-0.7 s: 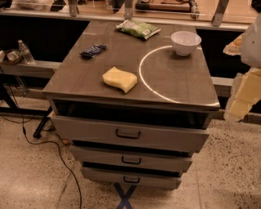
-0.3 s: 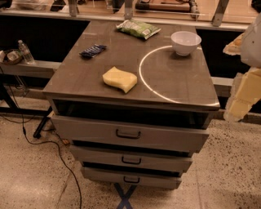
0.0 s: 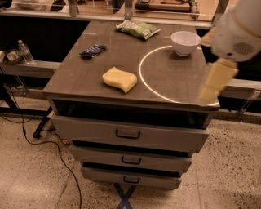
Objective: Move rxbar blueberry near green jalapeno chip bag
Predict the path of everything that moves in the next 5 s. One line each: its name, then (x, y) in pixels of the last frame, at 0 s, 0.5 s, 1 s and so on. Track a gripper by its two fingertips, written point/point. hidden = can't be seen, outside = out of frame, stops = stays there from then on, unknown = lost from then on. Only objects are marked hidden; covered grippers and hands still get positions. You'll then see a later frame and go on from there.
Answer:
dark blue rxbar blueberry snack bar: (93, 51) (93, 51) (93, 51) (93, 51) (93, 51) (93, 51) (93, 51) (93, 51) (92, 50) (94, 49) (100, 47)
robot gripper with yellow fingers: (203, 103)/(200, 42) (161, 84)/(162, 30) (135, 77)/(136, 26) (118, 74)/(122, 27) (103, 68)/(112, 31) (89, 60)/(101, 34) (85, 59)/(97, 37) (83, 59)/(94, 39) (85, 56)/(91, 43) (89, 51)/(91, 46) (95, 48)/(97, 44)

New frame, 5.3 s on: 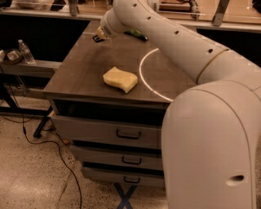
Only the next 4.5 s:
dark blue rxbar blueberry snack bar: (103, 37) (105, 36) (110, 33) (119, 31) (127, 32) (132, 34) (133, 36) (131, 39) stops
robot gripper with yellow fingers: (99, 37)/(100, 33) (101, 37)/(102, 33) (105, 34)/(106, 30) (115, 32)/(116, 28) (122, 32)/(124, 29) (127, 34)/(129, 31) (128, 37)/(130, 33) (122, 44)/(128, 29) (122, 39)/(130, 20) (140, 15)/(147, 5)

